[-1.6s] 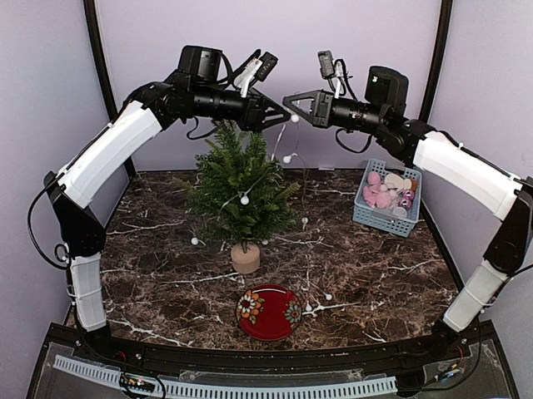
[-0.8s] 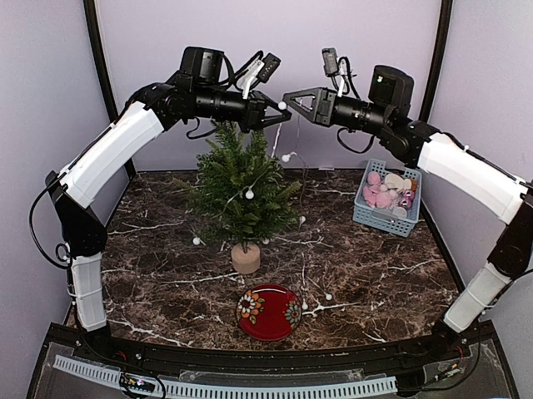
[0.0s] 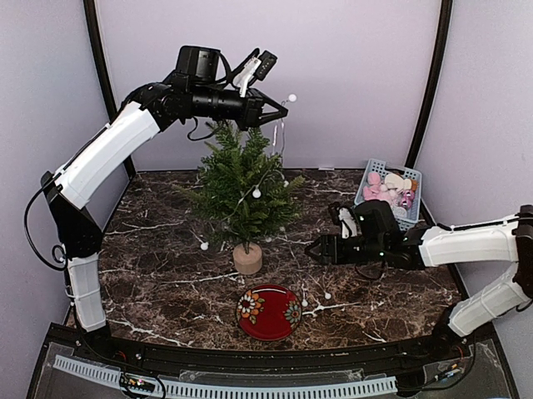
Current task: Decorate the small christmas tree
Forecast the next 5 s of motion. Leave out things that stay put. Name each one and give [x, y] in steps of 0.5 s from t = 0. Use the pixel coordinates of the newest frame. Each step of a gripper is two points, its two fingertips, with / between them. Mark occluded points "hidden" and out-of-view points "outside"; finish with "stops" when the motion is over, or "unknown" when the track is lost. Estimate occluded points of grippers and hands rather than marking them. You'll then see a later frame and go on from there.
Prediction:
white ball string lights: [268, 196] [268, 196] [271, 198] [288, 183] [280, 158] [270, 153] [260, 149] [249, 144] [233, 146] [218, 161] [210, 177]
robot's left gripper: [286, 114]/[286, 114] [285, 113]/[286, 113] [282, 110]/[286, 114] [258, 69]/[273, 81] [261, 68]/[277, 81] [284, 89]/[292, 95] [287, 85]/[288, 85] [260, 61]/[260, 61] [230, 53]/[230, 53] [192, 75]/[193, 75] [171, 102]/[171, 102]
robot's right gripper: [307, 250]/[324, 250] [292, 268]/[305, 266] [312, 244]/[312, 244] [340, 93]/[340, 93] [305, 36]/[305, 36] [286, 26]/[286, 26] [284, 40]/[284, 40] [268, 48]/[268, 48] [241, 60]/[241, 60] [206, 81]/[206, 81] [189, 104]/[190, 104]

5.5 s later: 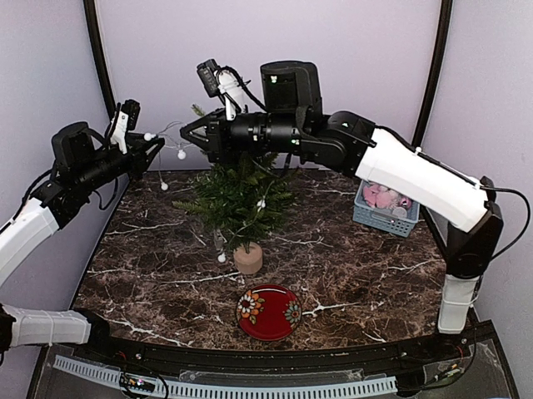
white ball string lights: [208, 193] [212, 193] [216, 196] [220, 199] [221, 203] [220, 213] [211, 230] [220, 225] [233, 223] [252, 209] [257, 194]
robot's left gripper: [157, 138]/[164, 142] [156, 177]/[171, 184] [173, 187]/[181, 193] [188, 186]/[194, 193] [194, 188]/[196, 192] [162, 181]/[162, 181] [152, 212]/[152, 212] [202, 197]/[202, 197] [228, 198]/[228, 198] [206, 153]/[213, 156] [178, 127]/[194, 125]
robot's right gripper: [183, 133]/[183, 133] [193, 116]/[193, 116] [193, 125]/[193, 125] [193, 126]/[193, 126] [193, 130]/[193, 130] [205, 147]/[205, 147] [242, 162]/[261, 151] [205, 248]/[220, 225] [217, 232]/[218, 231] [309, 158]/[309, 158] [320, 118]/[320, 118]

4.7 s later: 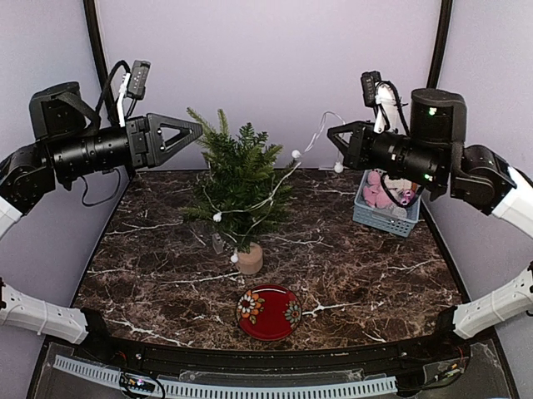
white ball string lights: [262, 197] [252, 192] [246, 193] [237, 200] stops
robot's left gripper: [188, 129]/[201, 128] [170, 124]/[187, 123] [183, 145]/[199, 145] [190, 144]/[201, 143] [191, 147]/[202, 146] [183, 143]/[194, 144] [214, 157]/[218, 167] [221, 152]/[226, 160] [217, 158]/[218, 159] [207, 170]/[208, 171] [185, 171]/[200, 176]
robot's right gripper: [330, 132]/[330, 132] [293, 96]/[293, 96] [254, 96]/[255, 96] [211, 108]/[211, 108] [199, 134]/[201, 134] [202, 133]/[218, 135] [211, 137]/[215, 138] [211, 137]/[211, 137] [215, 145]/[230, 146] [273, 104]/[296, 109] [320, 125]/[345, 130]

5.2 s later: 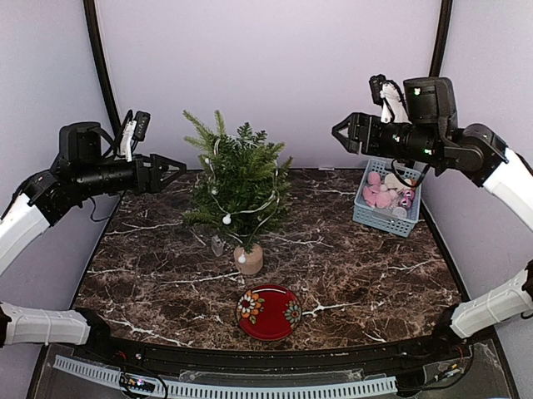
light blue plastic basket: [387, 199] [387, 199] [378, 211] [369, 221] [362, 227] [354, 232] [349, 235] stops
pink pom-pom ornament: [383, 199] [383, 199] hidden hidden hidden hidden [346, 223] [336, 176] [295, 140] [285, 158] [282, 156]
pink pom-pom ornament: [374, 178] [374, 178] [359, 188] [347, 197] [340, 202] [333, 208] [328, 212] stops
white cotton boll ornament: [389, 191] [389, 191] hidden hidden hidden hidden hidden [350, 227] stops
robot's left gripper: [168, 166]/[185, 168] [141, 178]/[163, 179] [137, 187]/[160, 193] stops
robot's right gripper: [334, 131]/[361, 136] [371, 172]/[391, 177] [366, 208]/[384, 212] [332, 240]/[353, 243] [340, 234]/[358, 235] [342, 232]/[349, 233] [357, 218]/[357, 218] [334, 159]/[334, 159] [300, 132]/[300, 132] [284, 143]/[284, 143] [281, 142]/[281, 142]

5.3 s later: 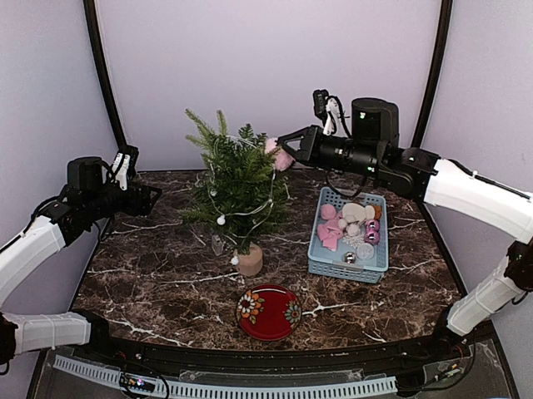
pink pom-pom ornament: [280, 155] [275, 165] [271, 174] [269, 178] stops
pink pom-pom ornament: [328, 212] [328, 212] [328, 212] [328, 212] [328, 212] [329, 211] [333, 207] [332, 172] [285, 177] [246, 186] [247, 183]
robot's left gripper: [138, 185]/[161, 191] [139, 185]/[162, 192] [150, 187]/[169, 195] [146, 185]/[167, 194] [143, 185]/[164, 193] [144, 186]/[165, 194] [144, 188]/[166, 195] [143, 186]/[165, 194] [142, 184]/[163, 192] stops
robot's right gripper: [279, 142]/[279, 142] [272, 166]/[272, 166] [268, 165]/[277, 169] [316, 139]/[335, 148] [331, 200]/[346, 204] [324, 209]/[336, 211] [335, 206]/[335, 206] [344, 171]/[344, 171] [294, 178]/[294, 178] [259, 185]/[259, 185] [255, 185]/[255, 185]

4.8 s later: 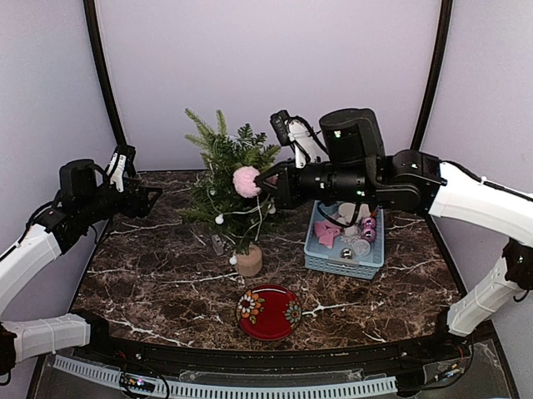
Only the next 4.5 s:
pink pom-pom ornament: [247, 181] [246, 186] [247, 193] [251, 197] stops
white cotton boll ornament: [347, 225] [347, 225] [347, 225] [347, 225] [347, 225] [347, 225] [347, 225] [347, 225] [344, 186] [327, 137]
robot's right gripper: [258, 181]/[258, 181] [257, 194]/[257, 194] [254, 198]/[267, 193] [262, 185]/[282, 179] [330, 174]/[352, 177] [356, 211]/[370, 214] [348, 226]/[359, 227] [350, 228]/[353, 228] [361, 193]/[361, 193] [339, 140]/[339, 140]

